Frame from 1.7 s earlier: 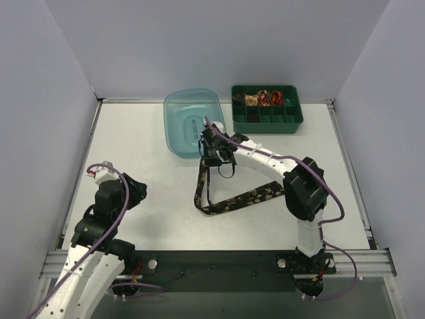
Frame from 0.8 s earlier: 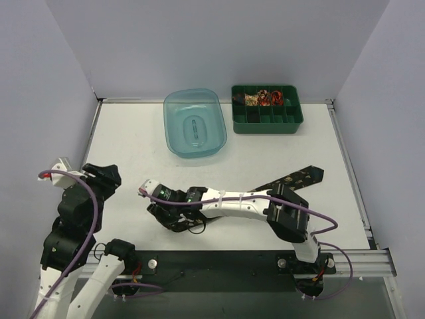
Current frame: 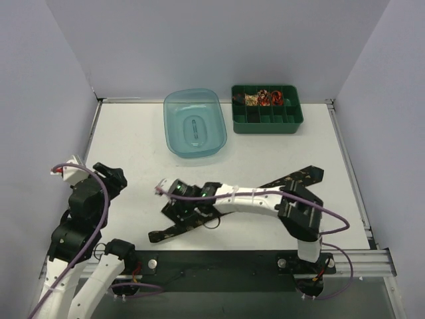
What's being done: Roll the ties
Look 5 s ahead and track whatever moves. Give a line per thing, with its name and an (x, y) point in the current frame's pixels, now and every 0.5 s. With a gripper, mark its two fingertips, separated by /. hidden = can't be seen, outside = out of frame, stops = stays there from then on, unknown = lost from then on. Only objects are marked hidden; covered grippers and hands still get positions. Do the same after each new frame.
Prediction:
dark floral tie: (243, 201) (243, 201) (243, 201) (243, 201) (243, 200) (244, 197) (244, 194) (244, 193) stops
left gripper: (126, 185)/(122, 171) (153, 191)/(154, 180) (190, 216)/(196, 208) (180, 240)/(179, 229) (166, 237)/(166, 227) (163, 217)/(164, 209) (162, 209)/(164, 201) (167, 207)/(173, 198) stops
right gripper: (169, 218)/(179, 226) (245, 182)/(255, 189) (286, 167)/(297, 173) (285, 167)/(297, 173) (283, 164)/(295, 171) (281, 163)/(294, 169) (290, 161)/(302, 168) (298, 167)/(310, 176) (301, 174)/(312, 183) (300, 174)/(309, 183) (299, 171)/(306, 179)

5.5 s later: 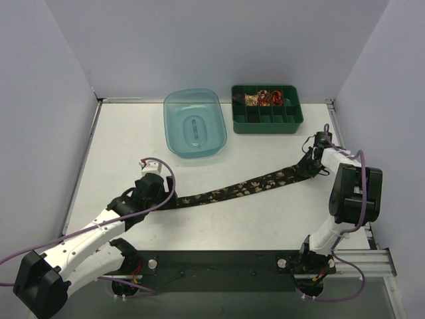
left gripper: (167, 208)/(176, 199) (168, 209)/(176, 200) (168, 209)/(176, 200) (166, 209)/(175, 200) (157, 209)/(165, 200) (147, 209)/(153, 201) (145, 211)/(149, 205) (146, 212)/(149, 207) (143, 210)/(149, 201) (143, 206)/(151, 196) (139, 195)/(147, 188)
right gripper: (298, 168)/(304, 175) (301, 166)/(307, 173) (305, 163)/(311, 170) (306, 165)/(313, 172) (295, 158)/(305, 166) (275, 159)/(287, 165) (264, 164)/(277, 169) (261, 166)/(275, 170) (257, 165)/(270, 169) (225, 176)/(237, 176) (183, 199)/(192, 208)

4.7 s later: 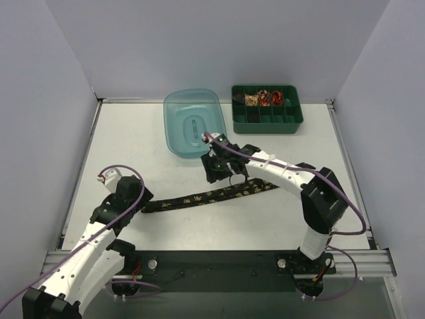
dark floral tie: (242, 189) (242, 189) (243, 187) (245, 183) stops
left gripper: (144, 204)/(153, 195) (138, 194)/(145, 188) (138, 191)/(143, 185) (144, 187)/(149, 182) (150, 187)/(155, 180) (151, 186)/(155, 180) (153, 185)/(155, 179) (155, 183)/(157, 177) (155, 180)/(157, 174) stops
right gripper: (209, 182)/(220, 179) (179, 200)/(188, 209) (175, 195)/(182, 205) (181, 183)/(188, 190) (182, 180)/(190, 183) (181, 177)/(188, 178) (173, 180)/(180, 181) (171, 182)/(178, 185) (174, 180)/(181, 180) (171, 178)/(178, 179) (166, 181)/(173, 182)

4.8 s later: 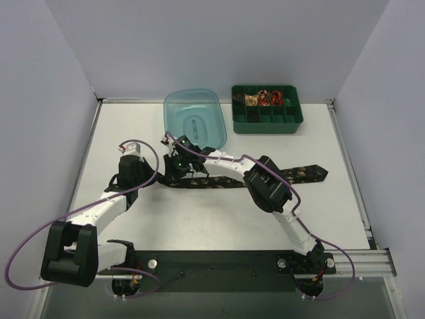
left gripper: (155, 179)/(158, 174) (160, 180)/(162, 175) (162, 181)/(164, 175) (165, 183)/(168, 177) (173, 186)/(176, 179) (179, 189)/(182, 179) (178, 189)/(182, 179) (177, 189)/(181, 180) (177, 190)/(180, 183) stops
right gripper: (167, 181)/(173, 182) (166, 181)/(172, 182) (166, 180)/(173, 180) (171, 174)/(178, 175) (183, 174)/(190, 174) (186, 175)/(193, 175) stops

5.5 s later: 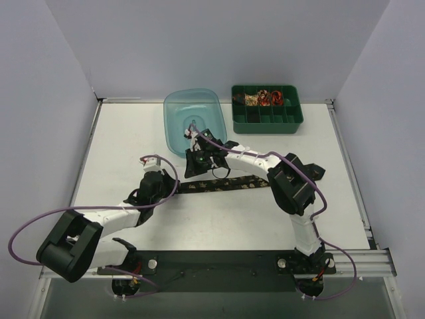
left gripper: (175, 189)/(179, 182) (170, 187)/(175, 176) (159, 190)/(164, 182) (164, 190)/(169, 182) (170, 190)/(174, 183) (171, 190)/(175, 184) (170, 185)/(172, 178) (171, 182)/(174, 175) (169, 185)/(172, 179) (180, 186)/(183, 180) (190, 189)/(192, 183)
right gripper: (185, 178)/(192, 177) (175, 176)/(182, 176) (178, 182)/(185, 182) (179, 183)/(186, 183) (179, 184)/(186, 184) (180, 186)/(186, 186) (180, 186)/(187, 186) (185, 182)/(192, 184) (191, 175)/(197, 175) (204, 173)/(211, 172) (216, 173)/(223, 173)

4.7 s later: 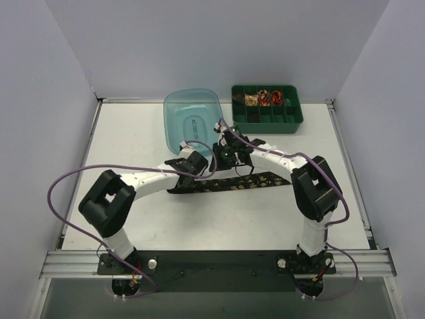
left gripper: (185, 187)/(187, 181) (194, 190)/(196, 184) (199, 192)/(201, 185) (203, 193)/(204, 186) (197, 193)/(198, 186) (189, 194)/(190, 186) (182, 194)/(183, 187) (183, 194)/(184, 187) (194, 194)/(195, 186) (205, 193)/(205, 186) (207, 194)/(207, 187)
right gripper: (210, 171)/(217, 171) (220, 174)/(227, 174) (225, 173)/(232, 173) (225, 173)/(233, 173) (221, 174)/(229, 174) (218, 174)/(225, 174) (214, 175)/(222, 175) (213, 177)/(220, 176) (215, 177)/(222, 176) stops

